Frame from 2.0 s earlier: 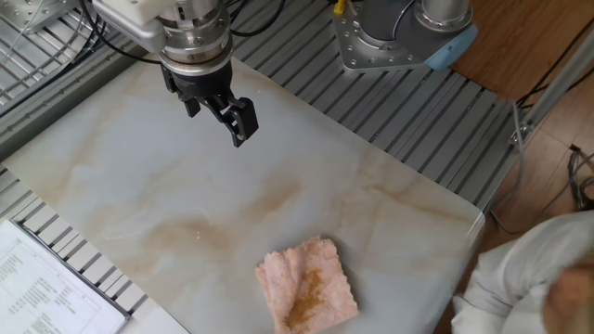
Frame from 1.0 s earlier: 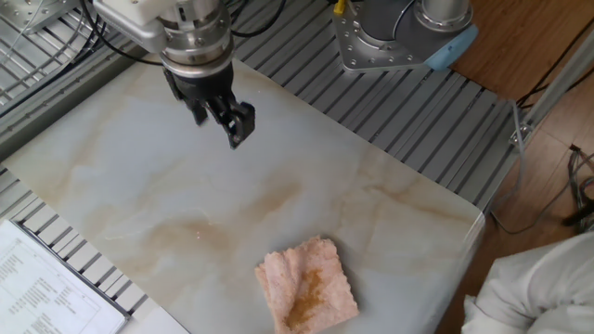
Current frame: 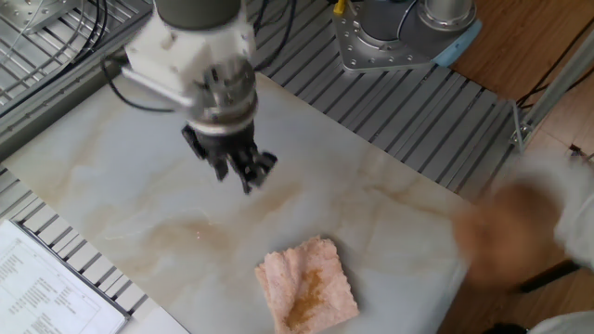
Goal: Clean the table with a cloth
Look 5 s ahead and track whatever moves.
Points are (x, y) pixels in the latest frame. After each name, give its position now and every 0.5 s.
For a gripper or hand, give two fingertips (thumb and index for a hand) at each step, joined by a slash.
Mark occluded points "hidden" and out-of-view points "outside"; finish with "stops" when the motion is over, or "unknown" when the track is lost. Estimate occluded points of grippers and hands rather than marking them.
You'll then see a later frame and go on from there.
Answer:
human hand: (467, 280)/(459, 247) (410, 283)/(420, 264) (413, 309)/(415, 297) (411, 310)/(415, 298) (410, 310)/(415, 299) (405, 316)/(409, 304) (368, 220)/(380, 198) (295, 173)/(305, 133) (293, 176)/(320, 129) (293, 176)/(320, 129) (299, 186)/(337, 137)
gripper: (250, 185)/(223, 172) (265, 221)/(234, 205) (269, 230)/(238, 213) (271, 242)/(242, 224) (281, 252)/(249, 231) (289, 257)/(254, 234) (299, 277)/(262, 252) (303, 283)/(265, 257) (307, 290)/(266, 262) (308, 292)/(267, 264) (309, 296)/(269, 269)

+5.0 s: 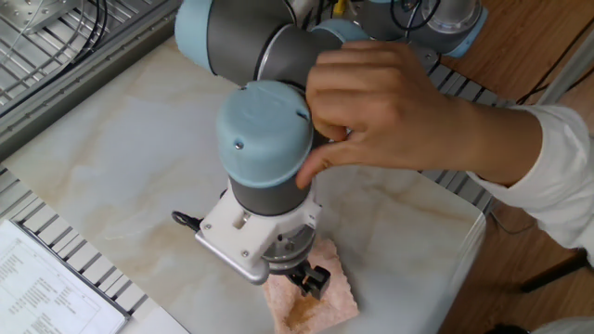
pink cloth: (306, 287) (306, 287) (306, 287) (305, 291) (305, 291) (305, 291) (299, 285) (287, 258) (266, 232) (249, 217) (227, 211)
human hand: (299, 186)/(337, 137) (316, 209)/(348, 169) (332, 233)/(357, 194) (334, 237)/(360, 203) (334, 237)/(360, 203) (334, 237)/(360, 203) (345, 200)/(379, 163) (319, 164)/(357, 133) (286, 142)/(313, 114) (253, 120)/(283, 99) (221, 114)/(251, 94)
gripper: (310, 296)/(269, 269) (315, 300)/(273, 276) (313, 318)/(278, 298) (282, 306)/(281, 306) (277, 289)/(277, 289) (289, 295)/(288, 295) (280, 276)/(279, 276) (275, 267)/(275, 267) (256, 248)/(256, 248) (239, 232)/(238, 232) (214, 226)/(214, 226)

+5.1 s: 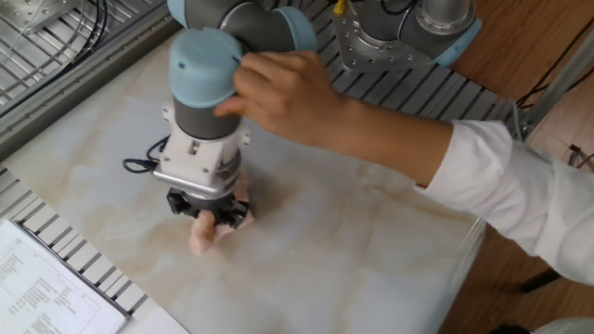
pink cloth: (223, 211) (205, 200) (187, 190) (184, 184) (184, 177) (188, 169) (182, 175) (170, 186) (158, 198) (148, 213) (148, 218)
human hand: (214, 113)/(244, 94) (295, 223)/(307, 208) (376, 332)/(369, 322) (392, 332)/(380, 327) (401, 332)/(386, 329) stops
gripper: (211, 225)/(210, 225) (201, 219)/(200, 219) (177, 210)/(177, 210) (168, 197)/(167, 197) (171, 201)/(170, 201) (176, 190)/(175, 190) (186, 186)/(185, 186) (159, 205)/(159, 205) (146, 216)/(145, 216) (136, 232)/(136, 232) (136, 237)/(135, 237)

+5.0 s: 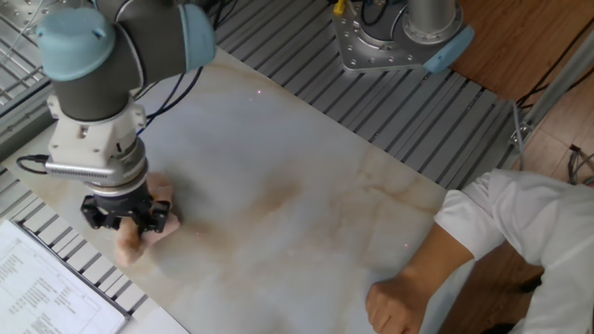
pink cloth: (148, 218) (140, 221) (135, 221) (132, 221) (150, 210) (162, 207) (144, 213) (140, 218) (154, 212) (166, 207) (183, 201)
gripper: (137, 236)/(137, 236) (128, 240)/(127, 240) (118, 238)/(117, 238) (117, 248)/(117, 248) (137, 236)/(137, 236) (156, 227)/(155, 227) (134, 237)/(133, 237) (130, 244)/(129, 244) (145, 241)/(144, 240) (159, 231)/(158, 231) (176, 230)/(175, 230)

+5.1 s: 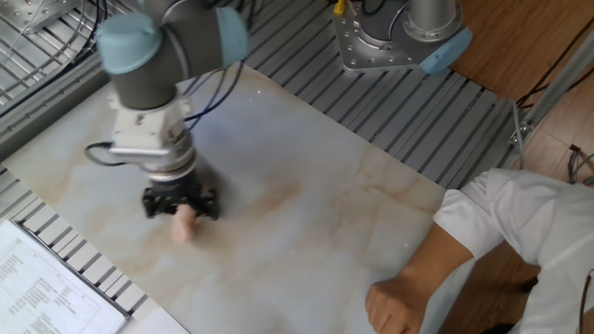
pink cloth: (187, 199) (201, 192) (212, 189) (232, 183) (239, 178) (231, 178) (223, 178) (213, 168) (209, 157) (225, 170) (247, 189)
gripper: (187, 226)/(187, 226) (212, 215)/(212, 215) (219, 216)/(218, 216) (243, 212)/(243, 211) (248, 204)/(247, 204) (218, 203)/(218, 203) (218, 207)/(217, 207) (198, 191)/(197, 191) (203, 179)/(202, 179) (226, 197)/(225, 197) (244, 217)/(243, 216)

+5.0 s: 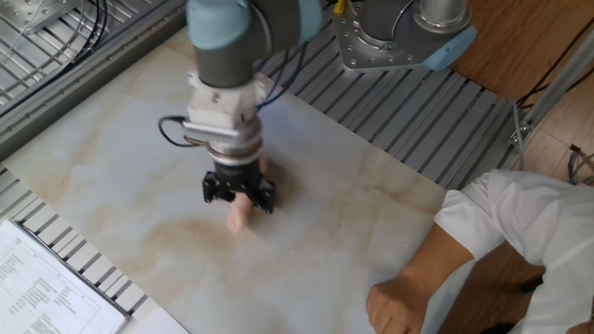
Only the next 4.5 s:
pink cloth: (247, 189) (223, 188) (204, 166) (217, 163) (233, 169) (215, 168) (195, 167) (189, 167) stops
human hand: (401, 332)/(383, 329) (418, 332)/(394, 332) (364, 236)/(339, 213) (415, 269)/(376, 283) outside outside outside outside outside outside
gripper: (243, 214)/(242, 214) (221, 214)/(220, 213) (193, 189)/(192, 189) (211, 183)/(210, 183) (230, 192)/(229, 192) (210, 199)/(209, 199) (208, 179)/(166, 182) (203, 162)/(155, 169) (201, 142)/(152, 150) (179, 147)/(178, 147)

